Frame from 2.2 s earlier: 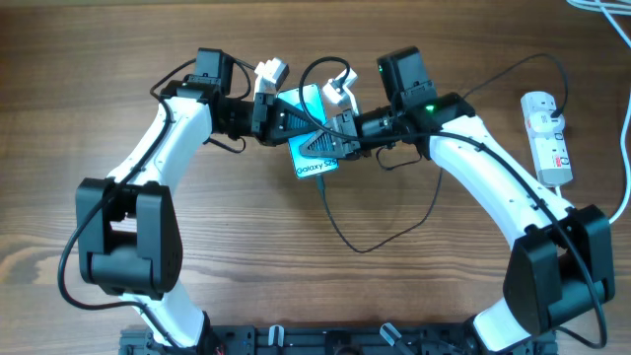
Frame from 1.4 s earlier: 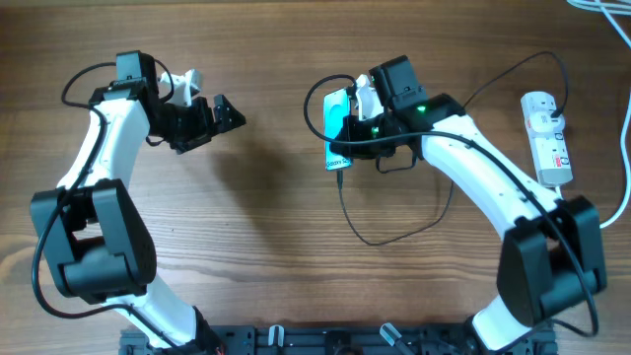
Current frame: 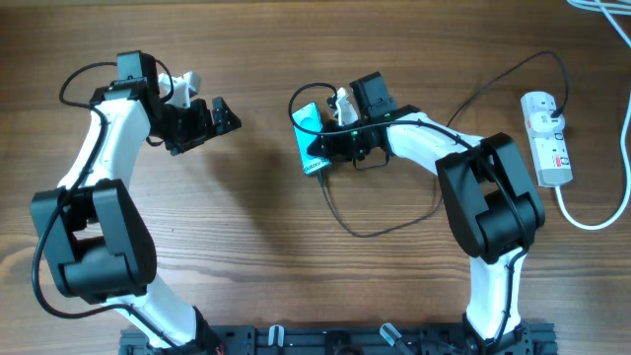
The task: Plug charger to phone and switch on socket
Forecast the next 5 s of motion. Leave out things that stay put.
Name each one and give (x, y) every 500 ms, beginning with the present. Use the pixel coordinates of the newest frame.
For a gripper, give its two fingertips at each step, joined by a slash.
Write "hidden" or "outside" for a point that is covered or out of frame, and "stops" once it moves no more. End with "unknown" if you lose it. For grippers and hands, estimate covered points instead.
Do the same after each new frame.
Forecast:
robot's right gripper: (308, 151)/(313, 152) (313, 160)/(322, 163) (302, 157)/(327, 164) (328, 159)/(367, 164) (415, 123)/(465, 127) (484, 122)/(531, 142) (582, 120)/(616, 158) (568, 138)/(601, 172) (566, 133)/(603, 164) (561, 134)/(596, 165) (558, 138)/(593, 169)

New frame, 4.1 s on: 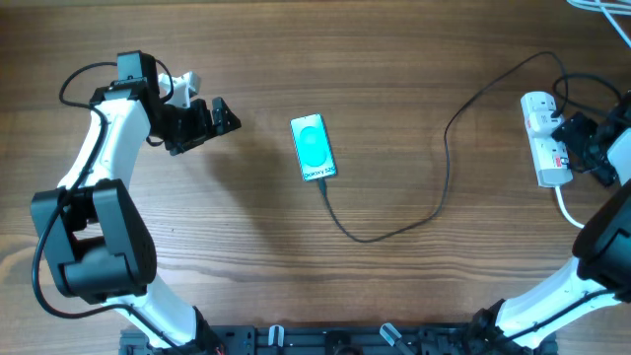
robot's left gripper: (204, 140)/(239, 125) (204, 140)/(239, 125) (204, 140)/(239, 125) (204, 140)/(239, 125) (204, 140)/(239, 125) (204, 139)/(238, 124) (157, 111)/(204, 103) (193, 153)/(234, 148) (203, 196)/(243, 194) (203, 203)/(243, 203) (193, 227)/(236, 223)
robot's right gripper: (564, 135)/(600, 166) (560, 135)/(595, 166) (559, 143)/(595, 174) (546, 128)/(581, 160) (552, 119)/(587, 150) stops

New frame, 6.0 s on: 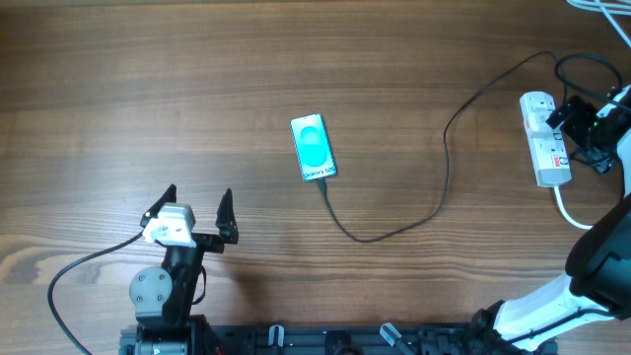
robot's right gripper: (552, 119)/(587, 150) (552, 119)/(587, 150) (548, 74)/(592, 102) (454, 108)/(502, 114) (428, 181)/(471, 179) (434, 195)/(480, 192) (450, 184)/(502, 177) stops

